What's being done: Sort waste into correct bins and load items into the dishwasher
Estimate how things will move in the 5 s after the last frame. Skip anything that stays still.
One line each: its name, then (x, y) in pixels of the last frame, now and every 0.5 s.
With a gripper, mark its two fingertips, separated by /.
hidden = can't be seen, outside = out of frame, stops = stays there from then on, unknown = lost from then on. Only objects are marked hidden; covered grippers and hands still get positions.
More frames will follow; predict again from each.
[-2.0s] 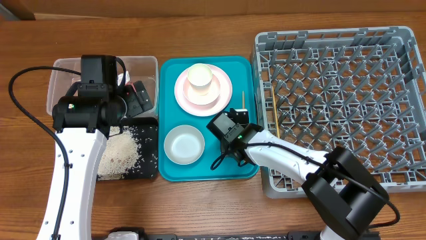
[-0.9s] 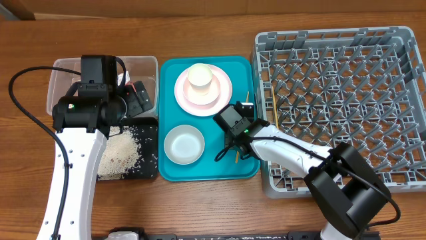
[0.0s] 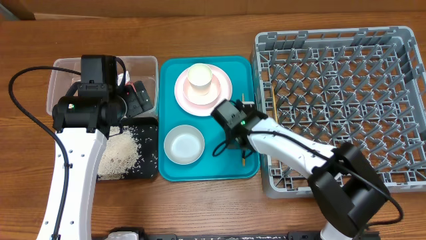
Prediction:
wooden chopstick: (243, 130) (270, 92) (280, 107) (276, 120) stops
light grey bowl: (184, 145) (184, 145) (184, 145) (184, 145) (184, 145) (184, 145) (184, 145) (184, 145) (187, 145) (200, 147) (213, 149)
robot's right gripper: (242, 137)/(242, 137) (275, 106)/(275, 106) (280, 117)/(283, 117) (269, 128)/(276, 127) (207, 152)/(216, 147) (176, 165)/(184, 158) (181, 154)/(183, 153) (189, 143)/(190, 142) (191, 146)/(193, 145) (204, 148)/(206, 147) (230, 148)/(232, 147)

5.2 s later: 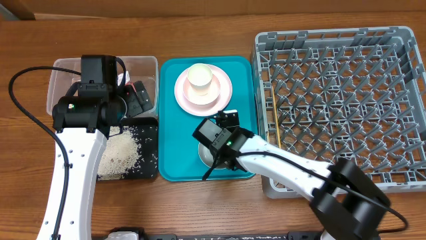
robot's right gripper: (230, 145)/(232, 145) (210, 141)/(215, 141) (202, 147)/(213, 146) (204, 148)/(213, 147) (207, 151)/(212, 150) (200, 164)/(206, 160) (205, 165)/(209, 162) stops

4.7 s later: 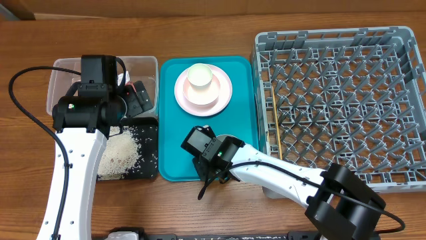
light grey bowl: (223, 153) (223, 153) (228, 153) (223, 152) (221, 127) (254, 131) (280, 139) (278, 148) (285, 154) (284, 159) (284, 163)
robot's right gripper: (206, 166)/(210, 164) (207, 167)/(211, 165) (211, 167)/(214, 166) (207, 162)/(207, 162) (211, 130)/(211, 130) (278, 109)/(278, 109) (280, 137)/(280, 137) (277, 147)/(277, 147) (289, 150)/(289, 150) (296, 151)/(296, 151) (293, 157)/(293, 157)

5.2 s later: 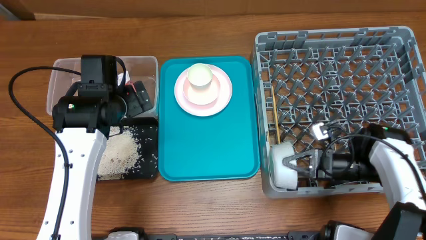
light grey bowl: (284, 165) (286, 166) (289, 167) (288, 167) (288, 167) (288, 167) (288, 167) (292, 167) (300, 168) (304, 170) (306, 172)
robot's right gripper: (286, 163)/(286, 163) (285, 162)/(285, 162) (296, 160)/(295, 160) (321, 140)/(322, 143) (327, 138)/(327, 138) (307, 164)/(307, 164) (293, 170)/(293, 170) (291, 179)/(291, 179) (301, 169)/(307, 170) (297, 170)/(311, 173) (301, 175)/(307, 176)

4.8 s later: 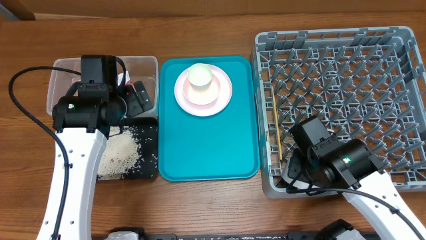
white cup: (200, 78) (200, 78) (200, 78) (200, 78) (200, 78) (200, 78) (200, 78) hidden (227, 57) (253, 79) (268, 106)
robot's right gripper: (297, 170)/(310, 173) (298, 180)/(305, 182) (296, 177)/(302, 179) (279, 154)/(291, 156) (262, 145)/(278, 145) (226, 91)/(243, 86) (182, 82)/(193, 74) (192, 87)/(194, 85) (200, 75)/(200, 75) (270, 88)/(270, 88) (264, 112)/(264, 112)

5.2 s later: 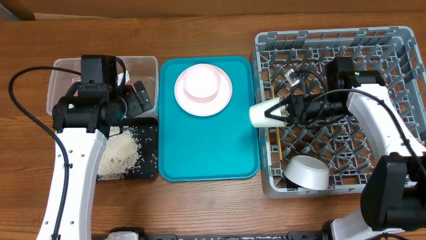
white cup: (268, 113) (263, 119) (275, 116) (277, 118) (275, 117) (278, 119) (282, 117) (264, 124) (268, 127) (278, 129) (288, 131)
robot's right gripper: (266, 116)/(266, 116) (266, 126)/(267, 125) (279, 128)/(279, 128) (281, 129)/(281, 129) (276, 127)/(276, 127) (287, 127)/(287, 127) (284, 124)/(284, 124) (269, 132)/(269, 132) (284, 141)/(284, 141) (296, 152)/(296, 152) (297, 110)/(298, 110)

